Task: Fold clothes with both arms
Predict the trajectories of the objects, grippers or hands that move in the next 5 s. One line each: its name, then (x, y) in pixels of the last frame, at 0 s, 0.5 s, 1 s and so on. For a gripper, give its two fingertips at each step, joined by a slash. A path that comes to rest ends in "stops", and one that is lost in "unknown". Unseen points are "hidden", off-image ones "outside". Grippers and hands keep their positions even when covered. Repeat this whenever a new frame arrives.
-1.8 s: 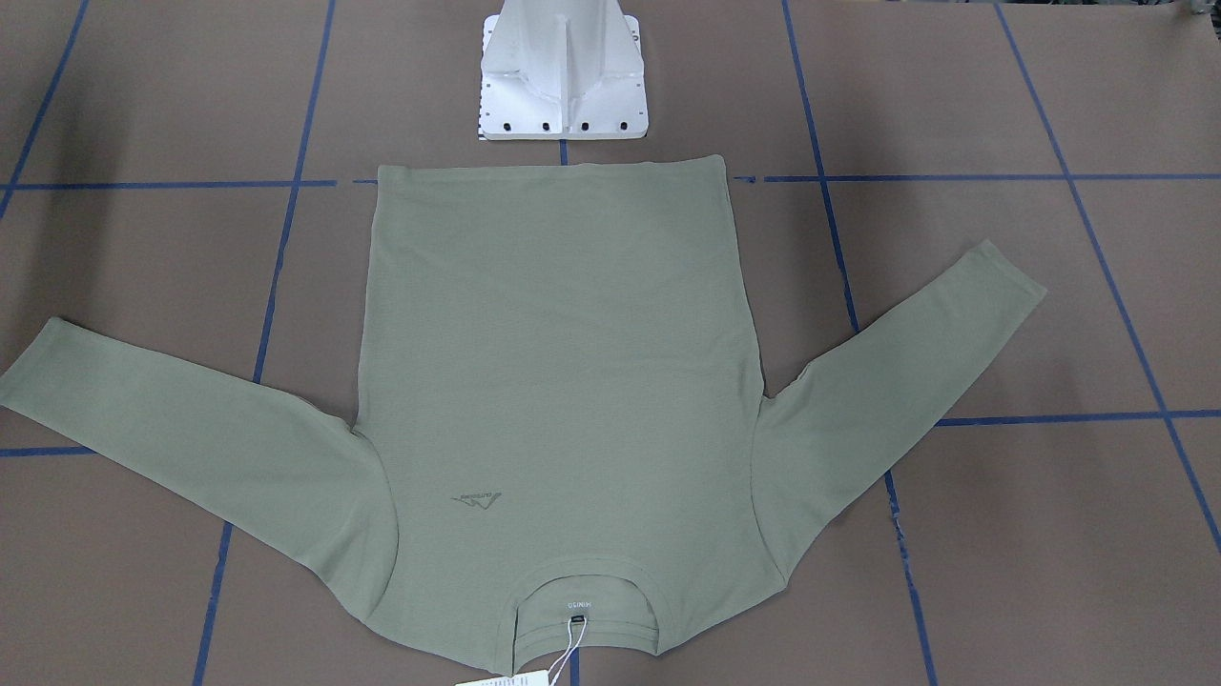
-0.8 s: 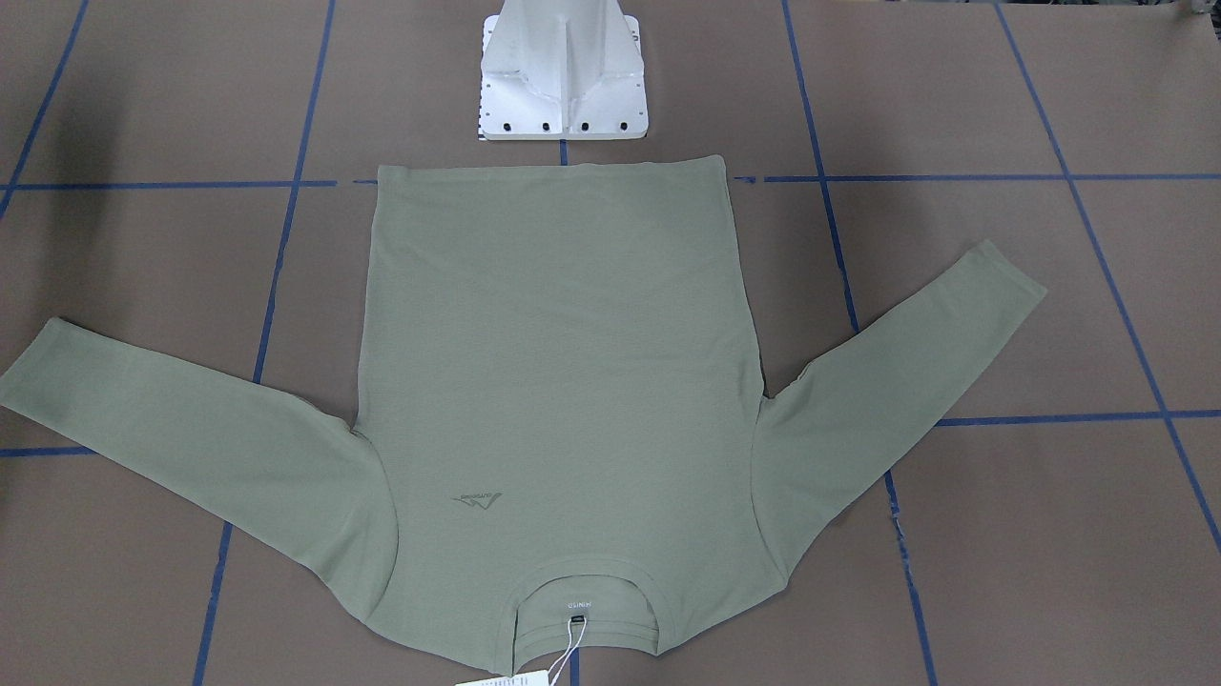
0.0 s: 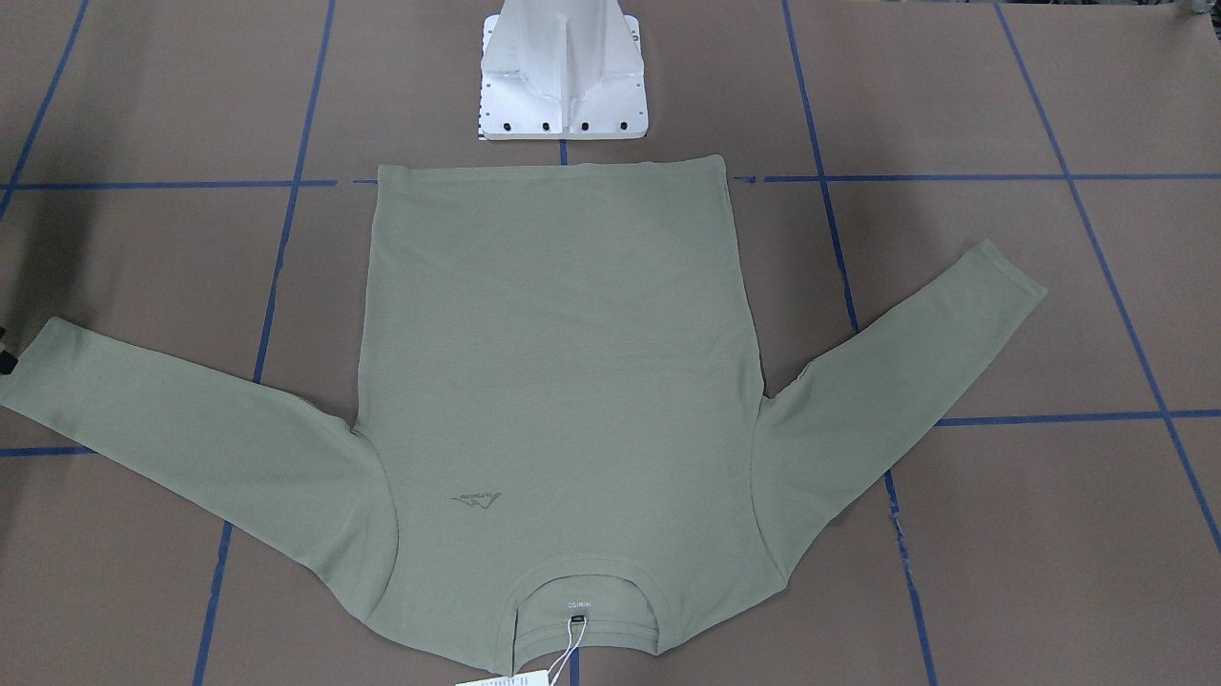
green long-sleeve shirt: (546, 415) (546, 415) (546, 415) (546, 415) (546, 415) (546, 415) (549, 415) (571, 413) (591, 411) stops
robot's right gripper: (13, 369)/outside (20, 389)/outside (20, 390)/outside (25, 390)/outside (26, 390)/outside (21, 394)/(18, 394) (47, 376)/(45, 376) (167, 361)/(165, 361) (471, 412)/(468, 412) (657, 414)/(654, 413) (724, 396)/(722, 395)

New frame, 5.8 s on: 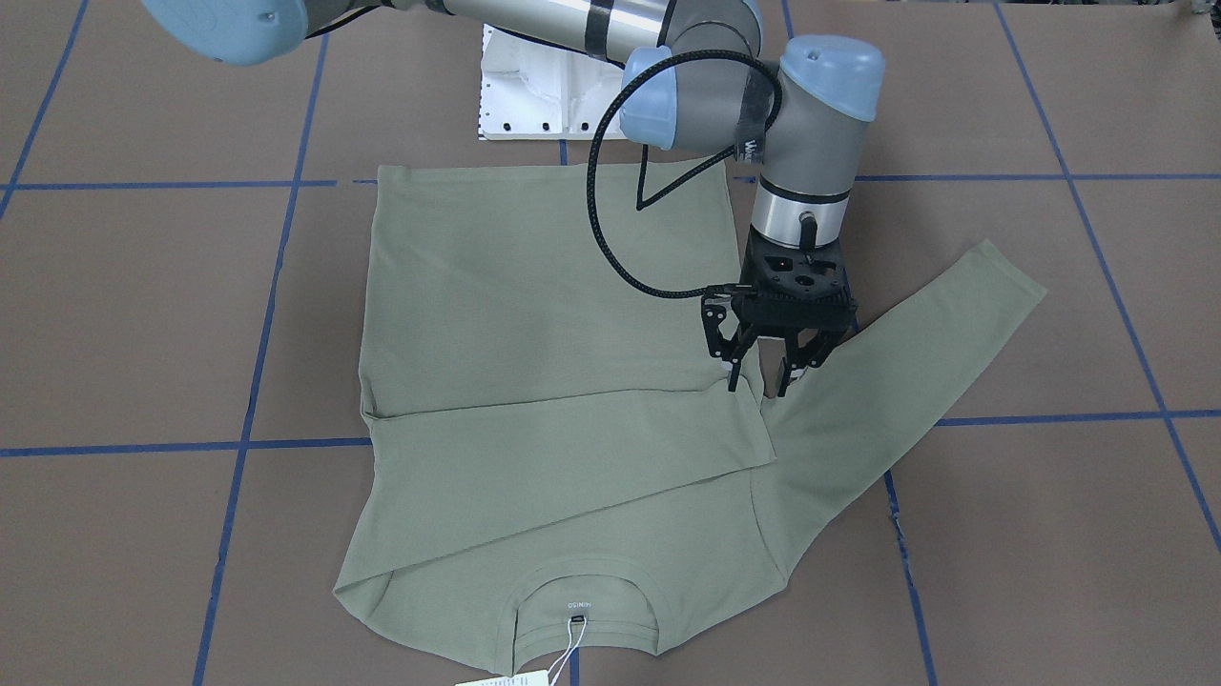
robot's left gripper: outside outside (1182, 294)/(1105, 266) (1084, 243)/(1015, 221) (1039, 241)/(975, 224) (1015, 253)/(962, 238) (1001, 254)/(960, 242) (990, 253)/(968, 246) (977, 248)/(976, 248) (986, 282)/(985, 281) (924, 357)/(923, 357)
robot's right gripper: (774, 396)/(734, 392) (711, 461)/(620, 449) (396, 552)/(292, 555) (130, 532)/(20, 555) (90, 517)/outside (88, 516)/outside (92, 516)/outside (95, 517)/outside (91, 516)/outside (1, 508)/outside outside

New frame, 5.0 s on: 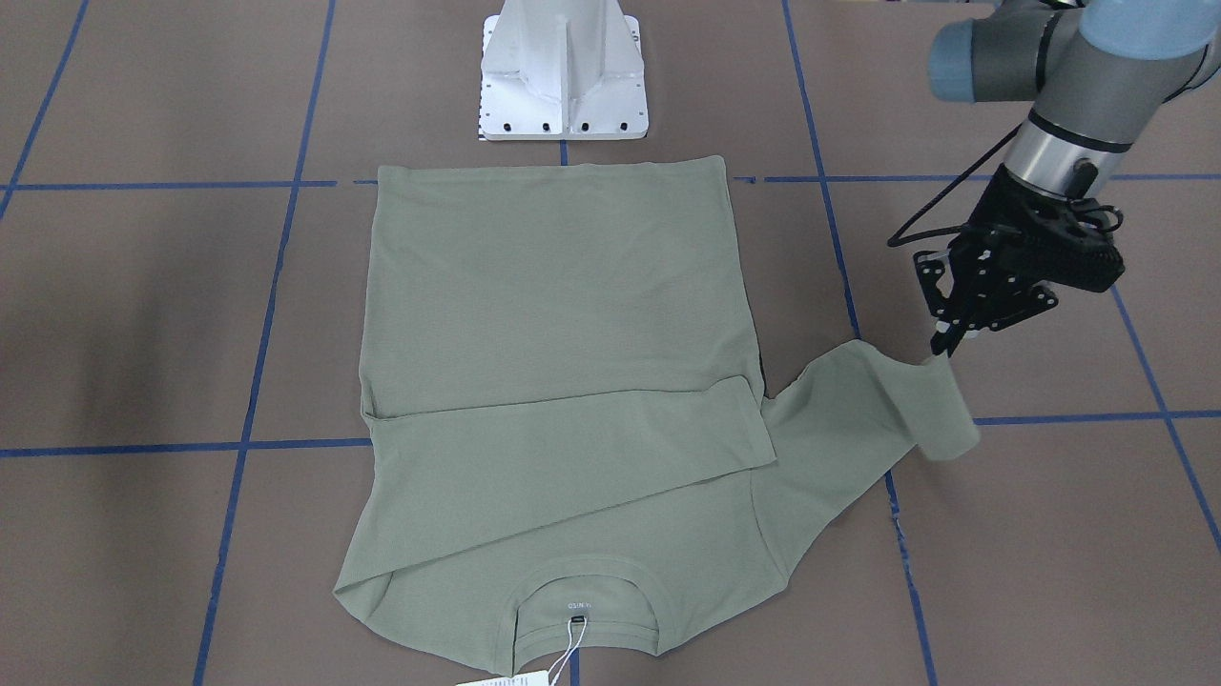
green long-sleeve shirt: (591, 415) (581, 415) (571, 415) stops
robot's left gripper: (936, 352)/(934, 352) (703, 419)/(701, 418) (494, 394)/(492, 393) (446, 372)/(441, 371) (438, 353)/(416, 341) (612, 377)/(538, 346) (866, 424)/(789, 379) (1013, 436)/(935, 386) (1024, 435)/(946, 385) stops
robot's right gripper: outside outside outside outside outside (84, 488)/outside (342, 469)/(251, 482) (519, 427)/(447, 431) (542, 424)/(488, 426) (548, 435)/(505, 436) (547, 435)/(509, 437)

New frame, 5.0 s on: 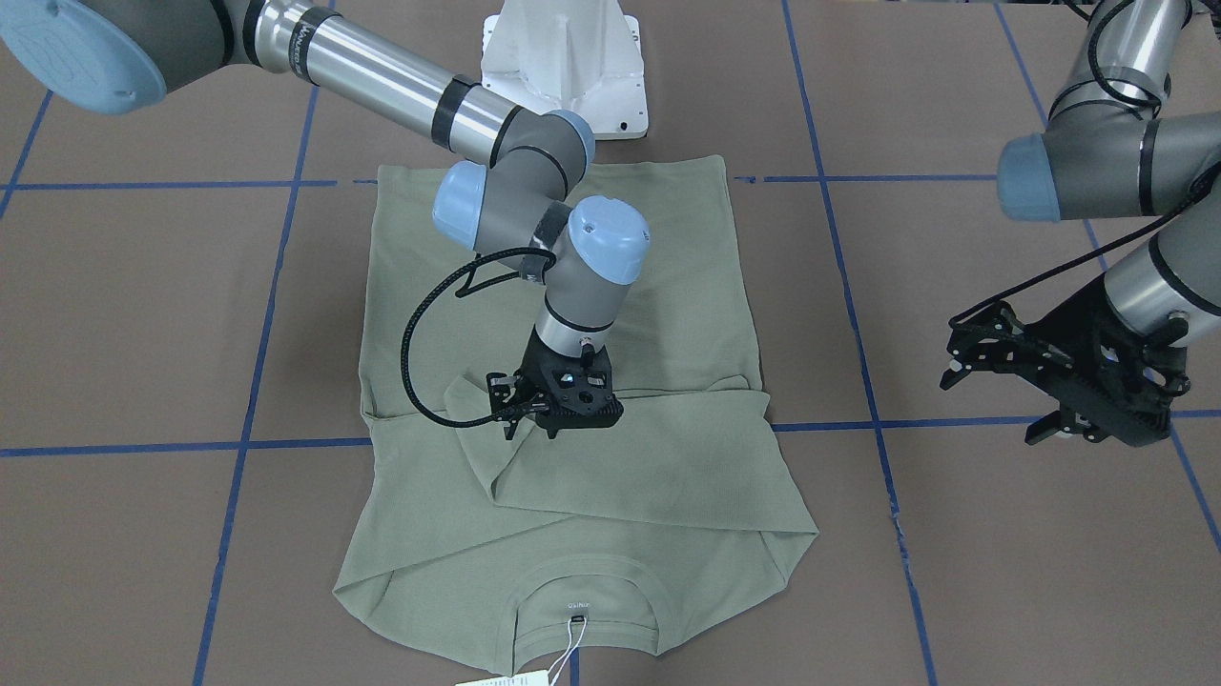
robot's left gripper: (1024, 434)/(946, 384) (1023, 434)/(945, 384) (1021, 434)/(943, 384) (1018, 435)/(940, 385) (1017, 435)/(939, 385) (1017, 433)/(938, 383) (1016, 430)/(937, 381) (1002, 384)/(923, 344) (918, 257)/(847, 235) (823, 195)/(767, 181) (748, 155)/(706, 152)
robot's right gripper: (547, 436)/(508, 437) (542, 434)/(514, 435) (536, 434)/(515, 435) (526, 434)/(521, 435) (459, 449)/(457, 449) (380, 483)/(379, 483) (375, 493)/(371, 494) (455, 450)/(392, 459) (442, 335)/(370, 335) (420, 227)/(362, 229) (400, 204)/(349, 204)

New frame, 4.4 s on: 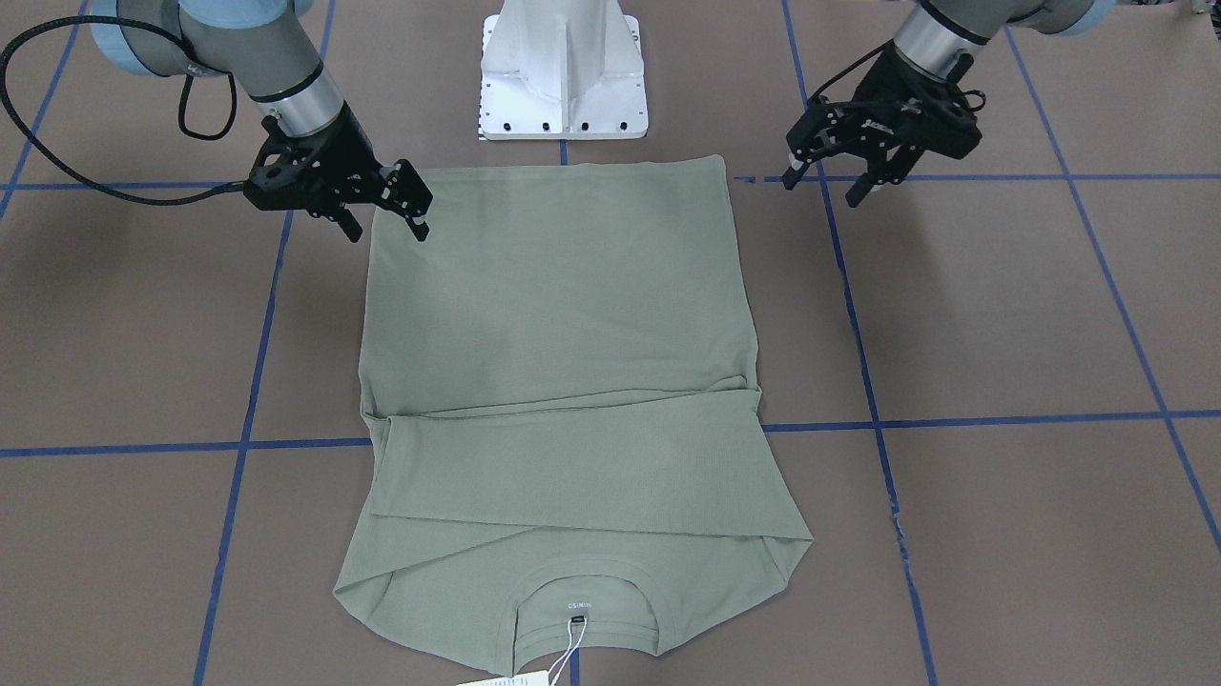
robot's left gripper: (843, 204)/(785, 187) (756, 161)/(711, 156) (736, 152)/(701, 152) (736, 158)/(705, 159) (729, 160)/(698, 161) (726, 163)/(696, 164) (717, 165)/(699, 166) (708, 164)/(707, 165) (697, 149)/(696, 149) (695, 145)/(694, 145) (691, 135)/(690, 135)
robot's right gripper: (423, 238)/(362, 239) (402, 206)/(350, 205) (400, 203)/(349, 202) (400, 202)/(350, 201) (400, 202)/(350, 201) (400, 203)/(350, 202) (401, 202)/(350, 201) (395, 203)/(344, 201) (360, 210)/(316, 199) (377, 195)/(341, 184) (397, 186)/(361, 178)

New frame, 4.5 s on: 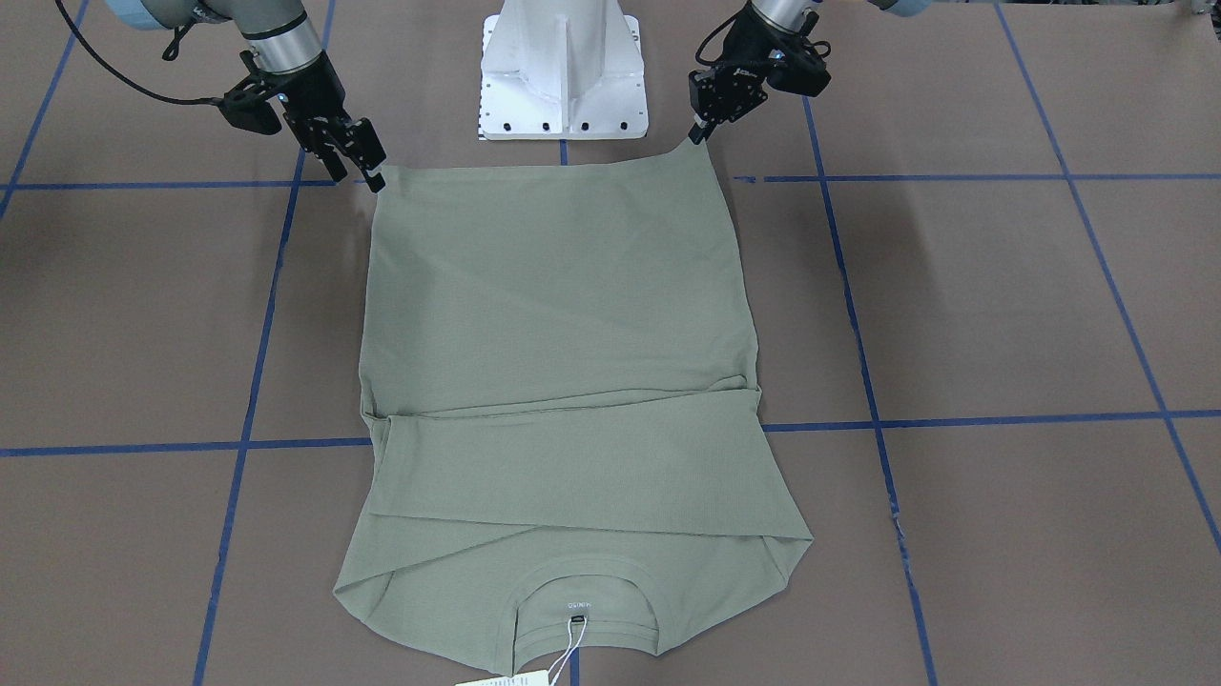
green long-sleeve shirt: (567, 414) (567, 413) (567, 412) (567, 411) (567, 409) (567, 399) (568, 384) (568, 369) (570, 368) (572, 375) (572, 379)
robot's left gripper: (695, 144)/(694, 144) (691, 135)/(689, 135) (690, 134)/(689, 134) (690, 134)/(689, 134) (690, 133)/(689, 133) (684, 52)/(683, 51) outside (710, 147)/(708, 147) (776, 294)/(774, 293) (793, 395)/(791, 395) (801, 450)/(799, 450)
robot's right gripper: (380, 193)/(344, 183) (398, 186)/(362, 178) (404, 177)/(371, 171) (404, 174)/(378, 170) (390, 170)/(389, 170) (366, 81)/(365, 81) (351, 43)/(350, 42) (377, 154)/(375, 154) (364, 300)/(362, 300) (377, 437)/(376, 436) (372, 481)/(371, 481)

